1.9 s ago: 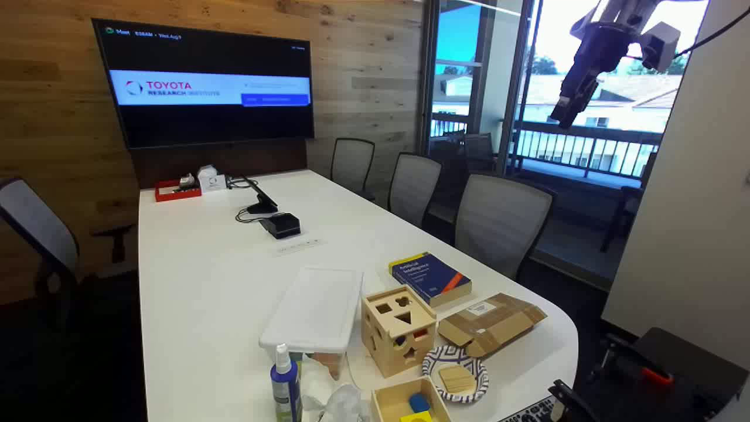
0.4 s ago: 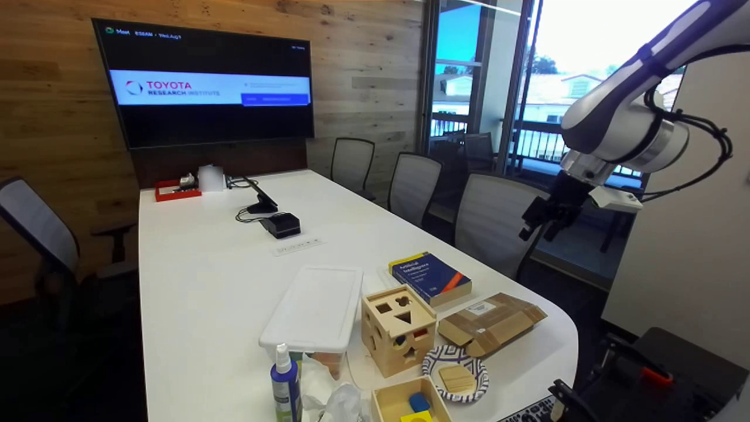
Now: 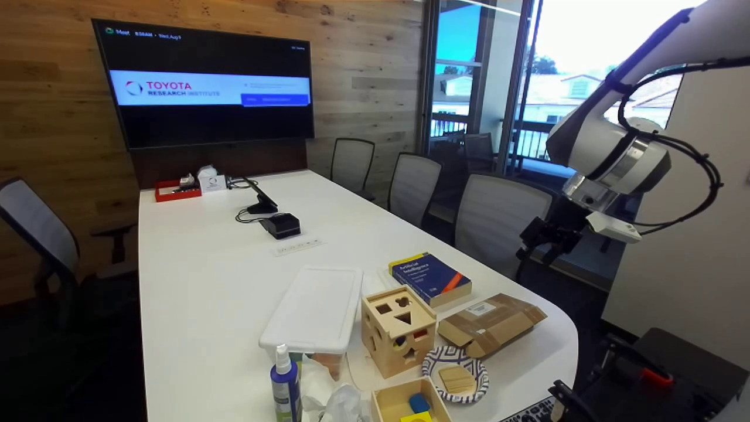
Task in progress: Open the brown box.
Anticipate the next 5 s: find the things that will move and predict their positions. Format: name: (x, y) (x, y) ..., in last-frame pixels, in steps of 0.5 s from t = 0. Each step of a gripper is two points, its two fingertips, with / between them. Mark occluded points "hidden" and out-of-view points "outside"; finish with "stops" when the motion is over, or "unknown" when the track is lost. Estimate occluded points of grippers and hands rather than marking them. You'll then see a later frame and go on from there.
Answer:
brown cardboard box: (489, 325) (489, 325) (489, 325) (488, 325) (487, 325) (484, 322) (482, 320) (480, 317) (479, 313) stops
gripper: (545, 262)/(521, 258) (550, 291)/(525, 287) (547, 320)/(518, 317) (548, 348)/(517, 344) (549, 350)/(518, 344) (544, 343)/(514, 337) (536, 339)/(507, 336) (533, 321)/(505, 321) (516, 299)/(490, 301) (497, 282)/(473, 286) (483, 284)/(461, 287)

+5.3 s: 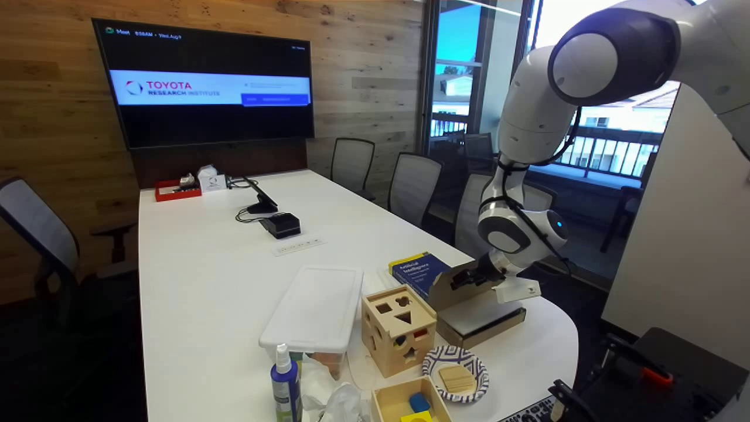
gripper: (477, 285)/(455, 289) (470, 280)/(449, 285) (462, 289)/(442, 295) (460, 293)/(441, 300) (461, 298)/(442, 303) (460, 302)/(441, 306) (458, 301)/(439, 306) (458, 300)/(439, 304) (463, 288)/(443, 292) (467, 267)/(448, 272) (476, 260)/(458, 268)

